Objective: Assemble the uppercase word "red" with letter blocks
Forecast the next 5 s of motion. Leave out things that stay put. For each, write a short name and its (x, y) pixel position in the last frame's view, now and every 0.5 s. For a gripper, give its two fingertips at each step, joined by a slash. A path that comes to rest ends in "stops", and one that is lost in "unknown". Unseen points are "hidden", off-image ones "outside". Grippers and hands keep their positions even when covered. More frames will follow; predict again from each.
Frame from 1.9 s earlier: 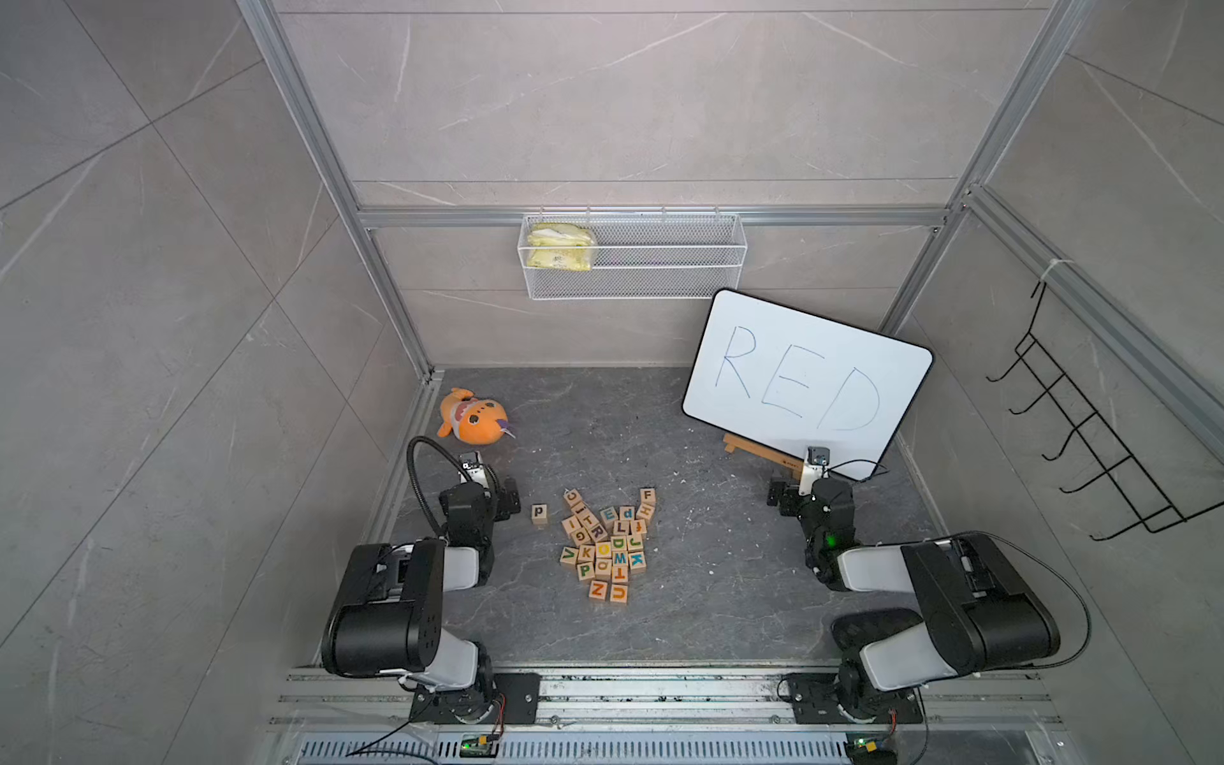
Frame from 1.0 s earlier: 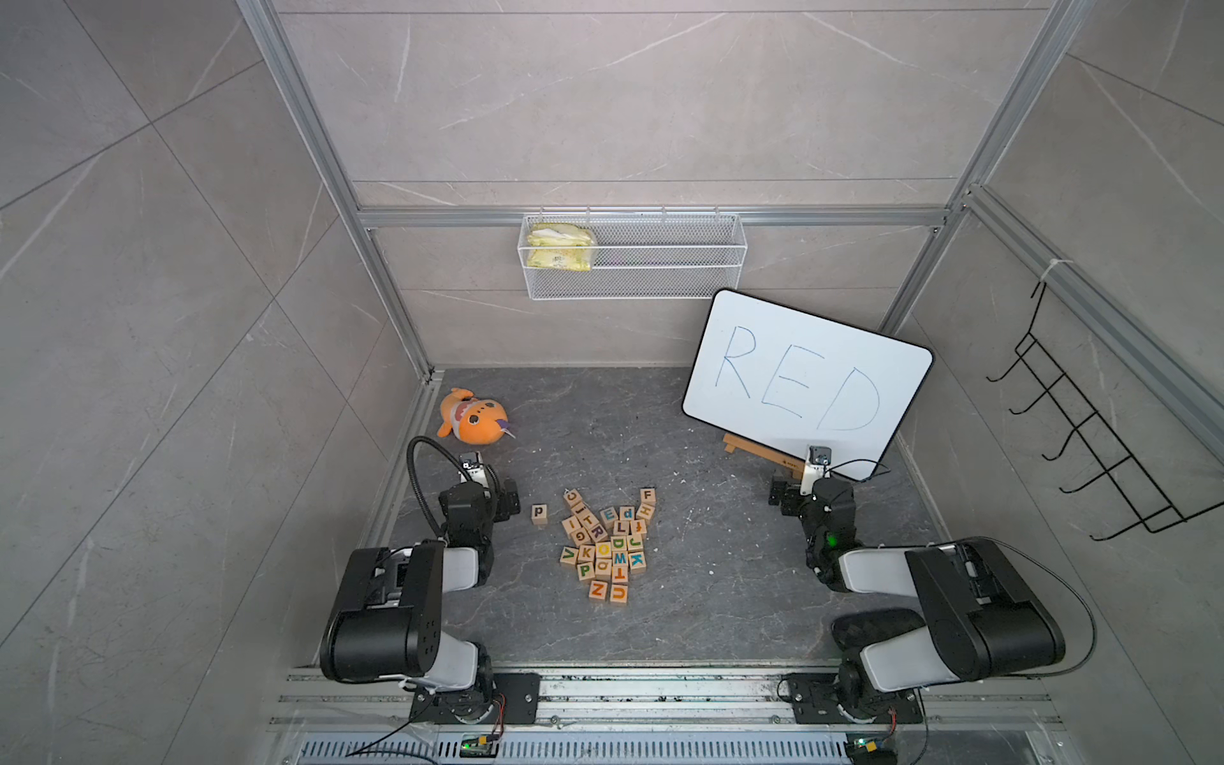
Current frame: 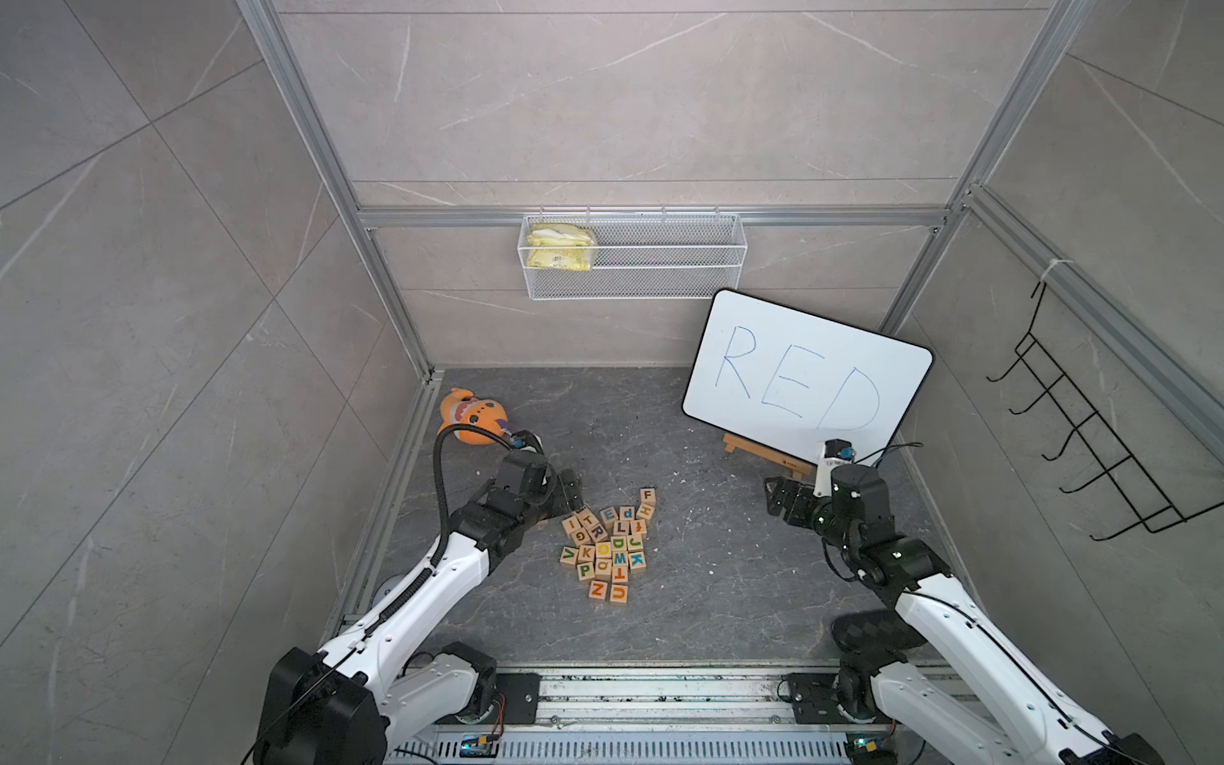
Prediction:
left gripper: (572, 474)/(581, 505) (554, 497)/(561, 523) (541, 514)/(546, 535) (535, 526)/(540, 545) (534, 531)/(541, 550) (535, 534)/(542, 553) (537, 535)/(545, 555) (537, 535)/(545, 555) (539, 534)/(547, 555) (542, 531)/(553, 558) (548, 537)/(556, 564)
right gripper: (769, 513)/(767, 480) (698, 570)/(690, 537) (645, 604)/(633, 572) (616, 566)/(601, 537) (598, 549)/(583, 525) stops

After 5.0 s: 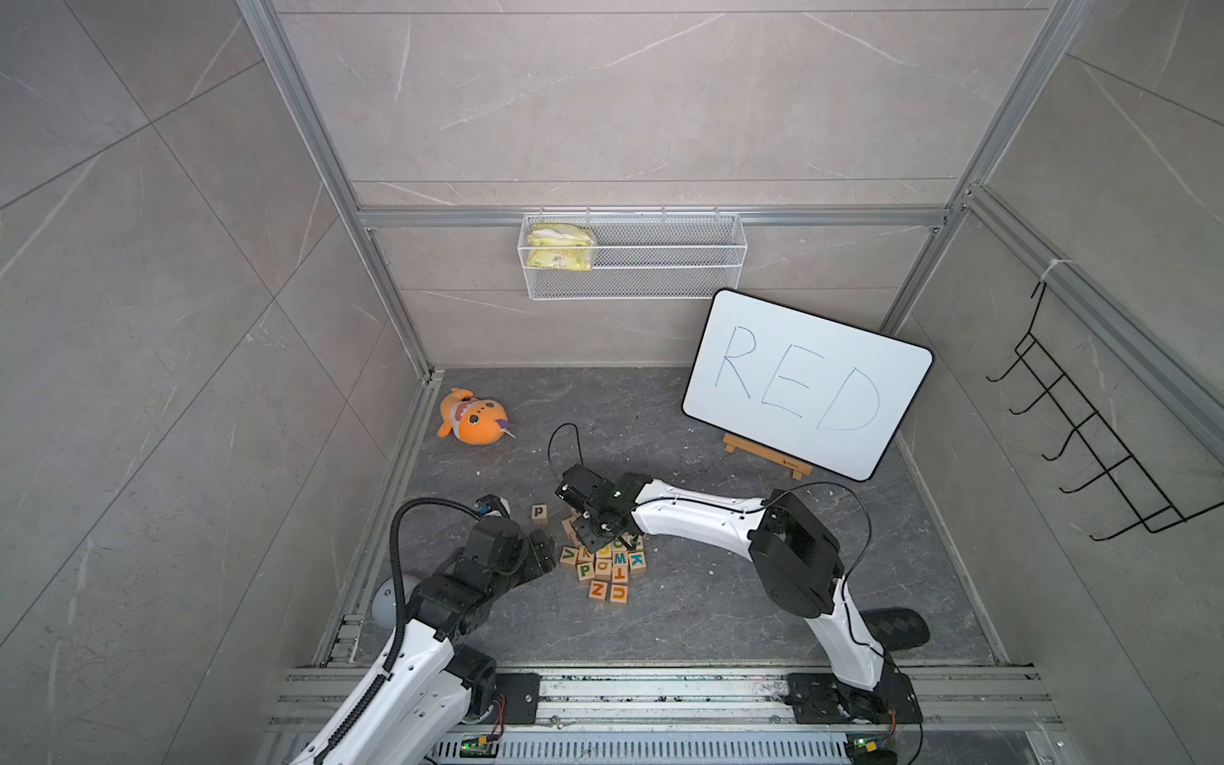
right gripper: (591, 549)/(574, 526) (595, 551)/(579, 528) (599, 553)/(585, 532) (597, 551)/(583, 530) (629, 542)/(618, 523) (691, 547)/(691, 531) (707, 533)/(707, 516) stops

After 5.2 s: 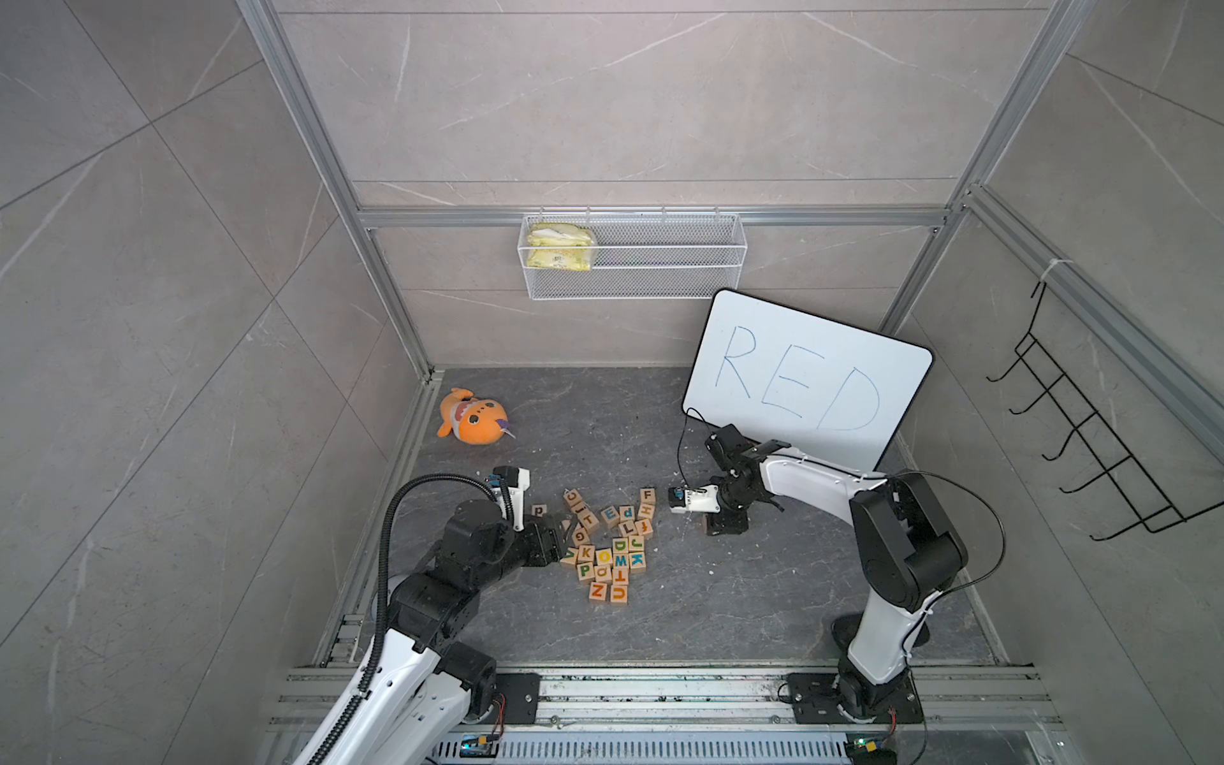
right gripper: (710, 534)/(710, 511) (708, 532)/(708, 511) (708, 532)/(708, 510) (711, 529)/(704, 507) (721, 522)/(694, 501) (728, 497)/(710, 462) (742, 519)/(737, 483) (739, 540)/(734, 504) (713, 547)/(706, 511) (681, 550)/(672, 516) (667, 546)/(656, 513)

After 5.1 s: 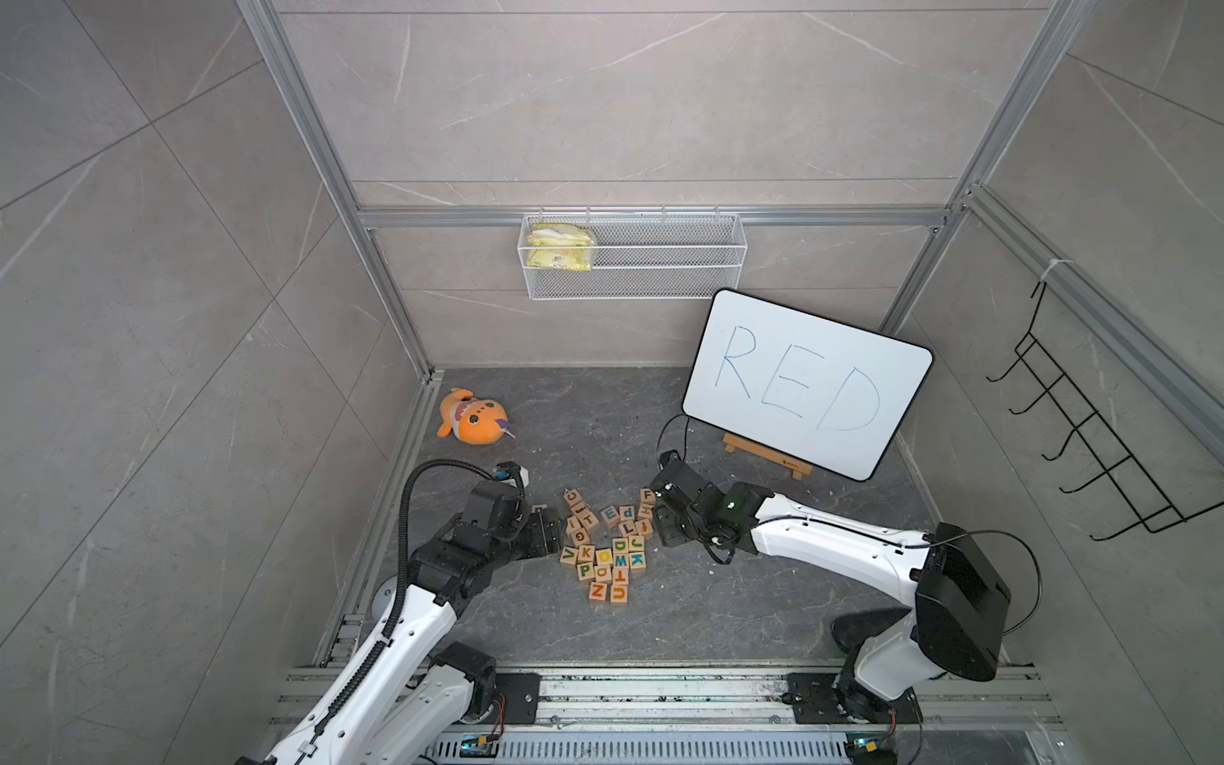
right gripper: (665, 545)/(654, 513) (665, 545)/(654, 513) (621, 536)/(609, 505) (606, 534)/(593, 506) (606, 535)/(593, 510) (606, 535)/(593, 511) (606, 534)/(594, 511) (626, 528)/(616, 505) (699, 526)/(693, 504) (732, 532)/(726, 511) (726, 532)/(721, 513)

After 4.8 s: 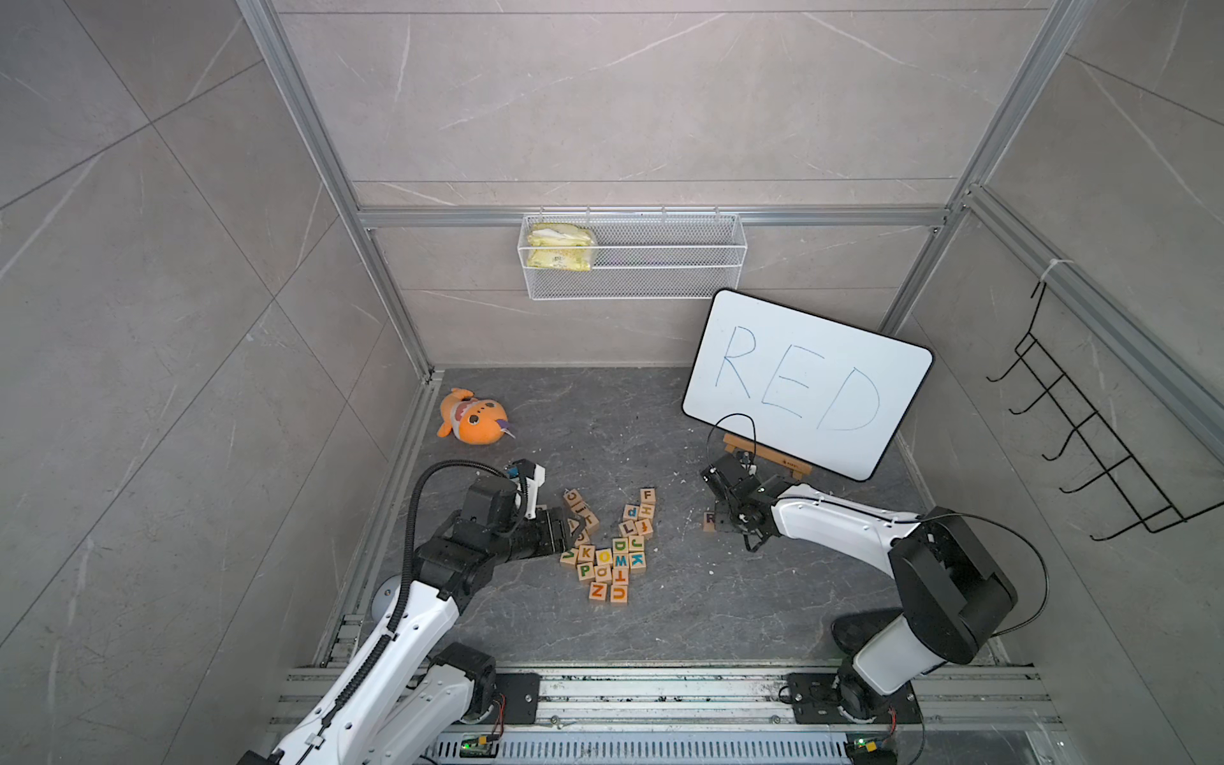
right gripper: (729, 532)/(723, 513) (725, 532)/(719, 513) (724, 532)/(719, 512) (723, 533)/(717, 511) (723, 534)/(717, 511) (723, 534)/(717, 511) (728, 530)/(722, 502) (746, 539)/(743, 503) (744, 539)/(739, 503) (740, 541)/(734, 504) (702, 546)/(695, 510)

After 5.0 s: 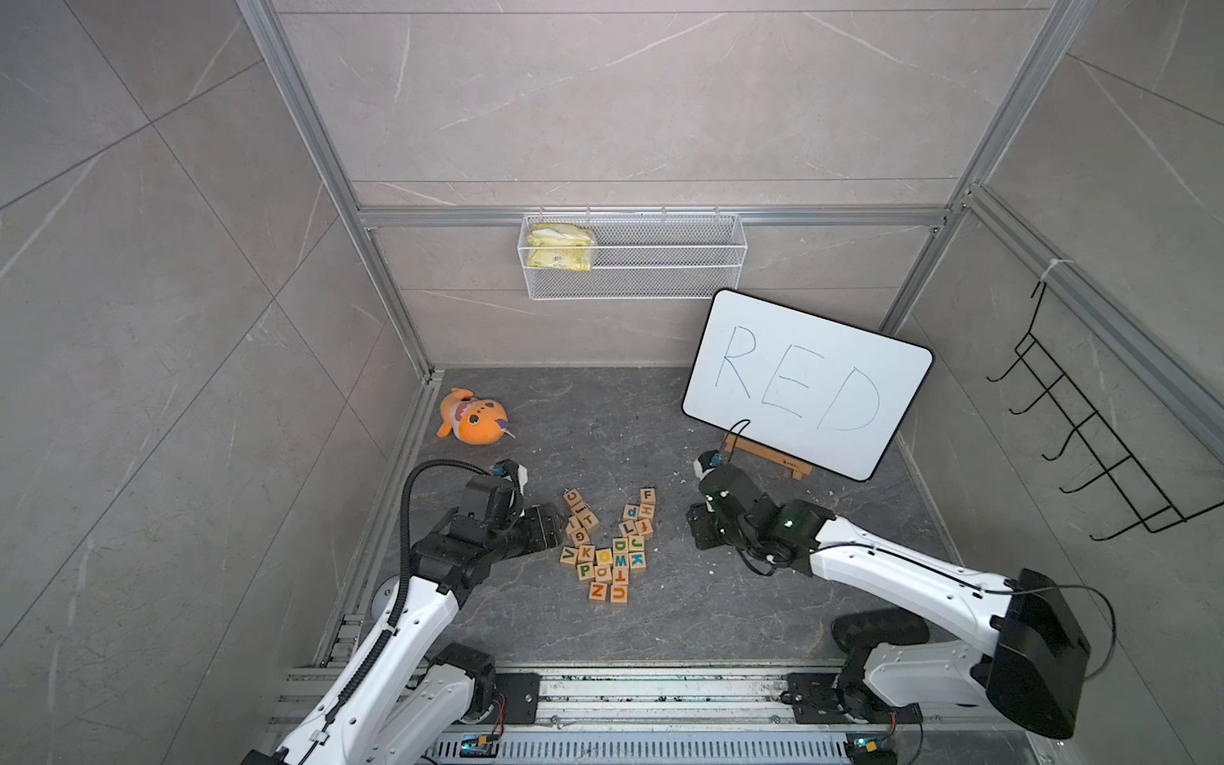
right gripper: (698, 547)/(690, 511) (645, 571)/(636, 537) (623, 566)/(614, 534) (613, 566)/(604, 537) stops

